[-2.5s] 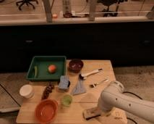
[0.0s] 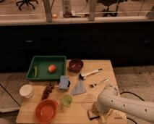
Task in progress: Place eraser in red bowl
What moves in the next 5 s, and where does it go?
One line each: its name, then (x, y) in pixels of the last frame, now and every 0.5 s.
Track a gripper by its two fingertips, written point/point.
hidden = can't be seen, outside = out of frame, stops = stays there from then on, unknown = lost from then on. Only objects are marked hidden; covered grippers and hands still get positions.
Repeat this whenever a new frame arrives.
whiteboard eraser: (96, 113) (94, 112) (92, 111) (89, 109) (86, 106) (82, 103) (78, 103) (75, 103) (71, 103) (67, 103) (63, 104)
robot's right gripper: (103, 123)/(95, 105) (99, 116)/(96, 110) (95, 111)/(95, 110) (91, 108)/(90, 107) (87, 104)/(87, 103) (85, 101)/(84, 101) (79, 100)/(79, 100) (72, 100)/(71, 100) (65, 102)/(64, 101) (60, 103)/(59, 102) (55, 103)/(54, 103)

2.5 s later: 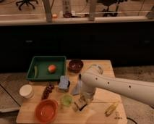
whiteboard eraser: (82, 103) (78, 103) (75, 103) (71, 103) (67, 103) (63, 104) (59, 104) (55, 104) (51, 104) (48, 104) (44, 104)
robot's right gripper: (85, 101)/(84, 101) (79, 100)/(79, 100) (72, 100)/(71, 100) (65, 102)/(64, 101) (60, 103)/(59, 102) (55, 103)/(54, 103) (51, 104)/(50, 103) (48, 104)/(47, 104) (46, 104)/(45, 104) (45, 103)/(44, 103) (45, 103)/(44, 102)

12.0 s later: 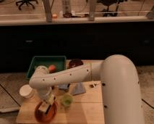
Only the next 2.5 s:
whiteboard eraser: (46, 105) (45, 105) (46, 110) stops
robot's right gripper: (52, 106)/(42, 103) (55, 107)/(39, 102) (54, 107)/(38, 102) (54, 106)/(37, 101) stops

